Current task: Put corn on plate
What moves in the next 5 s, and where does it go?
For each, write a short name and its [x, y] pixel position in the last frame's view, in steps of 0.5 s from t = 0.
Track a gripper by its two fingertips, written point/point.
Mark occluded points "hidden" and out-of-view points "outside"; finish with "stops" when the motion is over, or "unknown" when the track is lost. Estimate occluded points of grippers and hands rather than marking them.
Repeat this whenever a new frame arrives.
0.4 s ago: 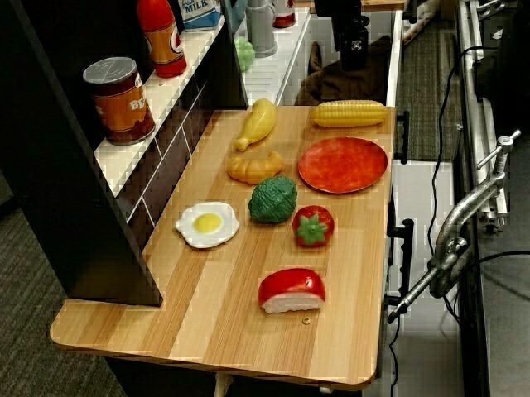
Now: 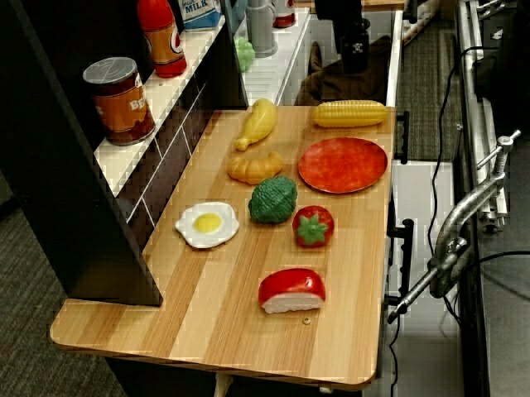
yellow corn cob: [350, 113] [350, 113] [350, 113] [338, 102] [320, 83] [302, 64] [310, 62] [357, 88] [360, 111] [351, 134] [347, 153]
black robot gripper: [355, 72]/[349, 52] [350, 91]/[344, 70] [344, 111]/[339, 89] [330, 108]/[326, 86] [311, 91]/[306, 70] [292, 75]/[287, 54] [299, 75]/[294, 55] [347, 102]/[340, 82] [351, 118]/[344, 95] [346, 130]/[337, 106] [342, 138]/[334, 112]

